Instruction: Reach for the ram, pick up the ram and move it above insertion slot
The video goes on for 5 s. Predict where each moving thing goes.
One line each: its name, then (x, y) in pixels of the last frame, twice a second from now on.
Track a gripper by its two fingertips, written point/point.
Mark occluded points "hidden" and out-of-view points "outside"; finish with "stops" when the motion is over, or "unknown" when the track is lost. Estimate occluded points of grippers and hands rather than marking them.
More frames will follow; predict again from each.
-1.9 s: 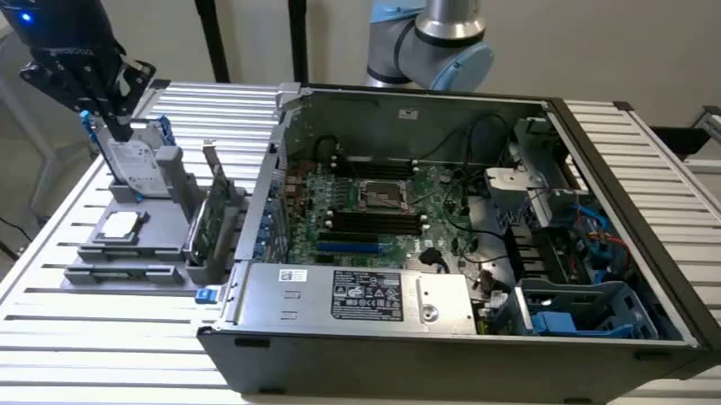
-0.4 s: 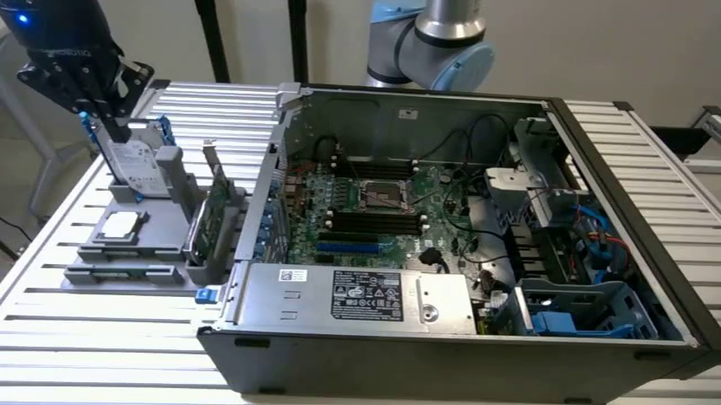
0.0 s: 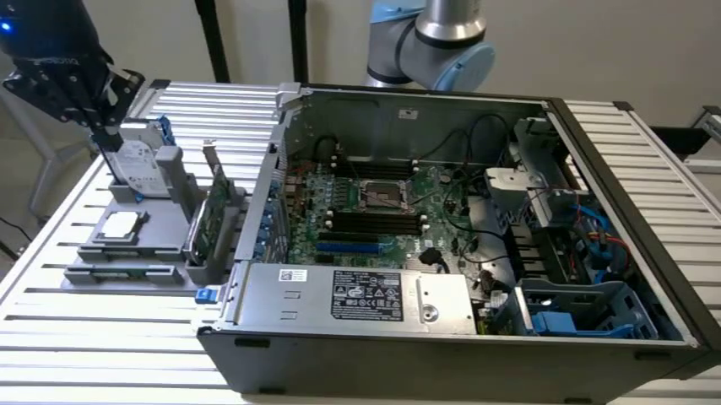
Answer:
gripper: (118, 146)/(118, 146) (103, 159)/(103, 159) (95, 168)/(94, 168) (94, 170)/(93, 170) (93, 170)/(93, 170) (93, 172)/(93, 172) (93, 173)/(93, 173) stops

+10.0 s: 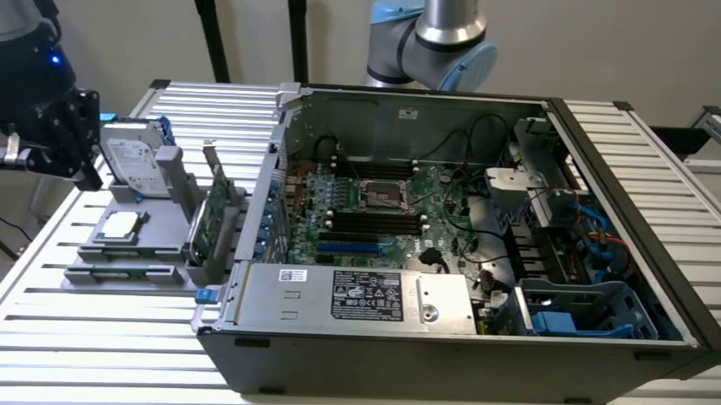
gripper: (94, 189)/(94, 190) (94, 190)/(94, 191) (94, 191)/(94, 191) (93, 191)/(92, 192) (94, 186)/(90, 197) (96, 187)/(89, 204) (93, 196)/(87, 213) (93, 205)/(87, 223) (94, 214)/(87, 232) (95, 223)/(89, 242) (98, 230)/(91, 249)

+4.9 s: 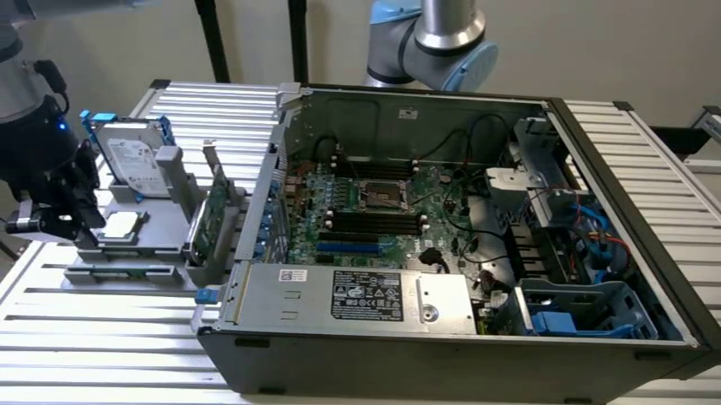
gripper: (97, 229)/(90, 248) (101, 236)/(94, 254) (106, 241)/(100, 260) (112, 245)/(105, 264) (116, 250)/(109, 268) (119, 254)/(113, 272) (122, 257)/(116, 276) (125, 261)/(119, 279) (128, 264)/(122, 282) stops

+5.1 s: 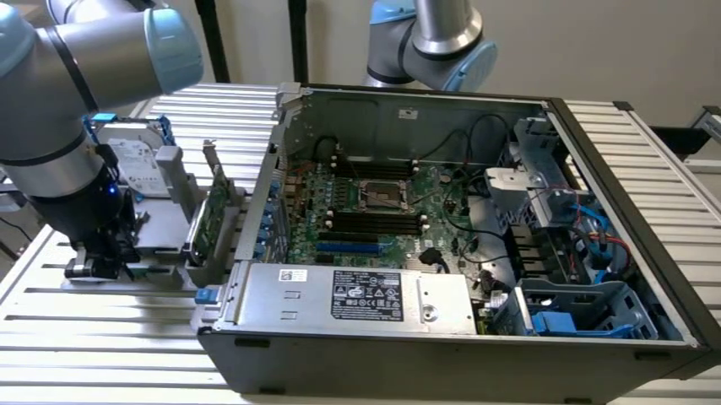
green RAM stick: (122, 273) (122, 273) (122, 273) (122, 273) (122, 273) (122, 273) (121, 272) (115, 263) (110, 255) (105, 247) (106, 237)
gripper: (132, 266)/(126, 283) (132, 267)/(127, 283) (130, 272)/(128, 278) (130, 274)/(129, 276) (129, 274)/(129, 276) (129, 274)/(129, 276) (129, 274)/(129, 276) (126, 269)/(125, 271) (119, 259)/(119, 261) (113, 250)/(112, 252) (110, 240)/(109, 242)

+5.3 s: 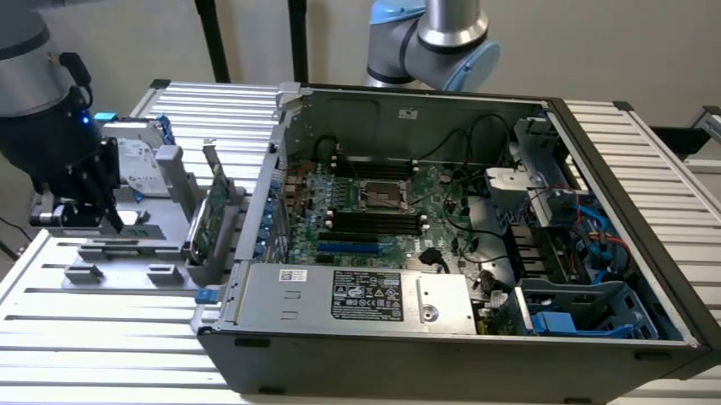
green RAM stick: (107, 231) (116, 218) (127, 205) (139, 191) (152, 178) (173, 172) (196, 169) (220, 166) (244, 165) (267, 165) (290, 165)
gripper: (114, 234)/(113, 236) (126, 222)/(125, 224) (139, 209)/(138, 211) (153, 194)/(152, 196) (169, 179)/(168, 181) (190, 170)/(189, 172) (214, 167)/(213, 169) (238, 164)/(238, 166) (262, 163)/(262, 165) (285, 163)/(285, 165) (308, 163)/(308, 166)

